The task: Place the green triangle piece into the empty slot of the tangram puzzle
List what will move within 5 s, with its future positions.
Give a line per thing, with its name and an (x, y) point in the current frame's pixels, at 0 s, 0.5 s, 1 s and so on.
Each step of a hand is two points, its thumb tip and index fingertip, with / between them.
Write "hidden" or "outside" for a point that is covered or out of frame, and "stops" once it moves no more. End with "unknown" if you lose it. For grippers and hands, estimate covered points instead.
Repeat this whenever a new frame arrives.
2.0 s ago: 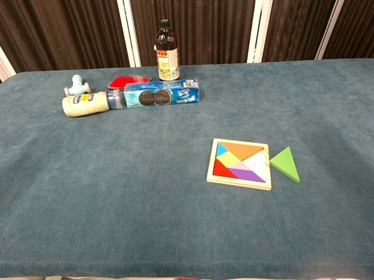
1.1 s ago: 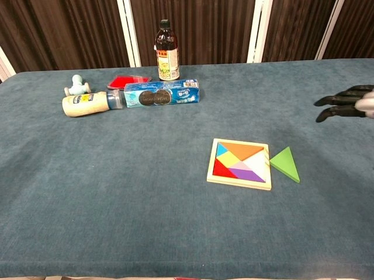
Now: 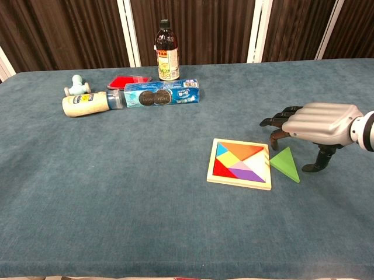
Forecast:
green triangle piece: (286, 163) (287, 166) (285, 164) (271, 152) (259, 151) (257, 155) (256, 157) stops
silver and black robot hand: (303, 169)/(275, 149) (298, 170)/(278, 155) (295, 166)/(278, 153) (280, 153)/(267, 140) (268, 151)/(256, 139) (266, 155)/(254, 143) (266, 158)/(252, 146) (269, 158)/(252, 145) (269, 157)/(250, 142) (271, 185)/(240, 166) (278, 187)/(250, 169)

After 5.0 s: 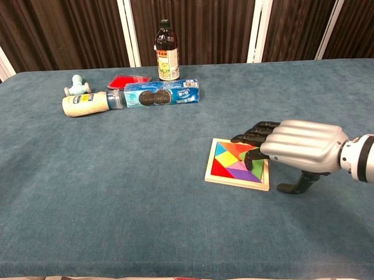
silver and black robot hand: (278, 187)/(250, 169) (281, 180)/(252, 159) (281, 168)/(250, 145) (284, 170)/(254, 147) (286, 173)/(256, 150) (287, 176)/(255, 153) (287, 190)/(249, 164) (287, 197)/(250, 172) (288, 198)/(252, 173) (290, 198)/(253, 173) (309, 176)/(277, 152)

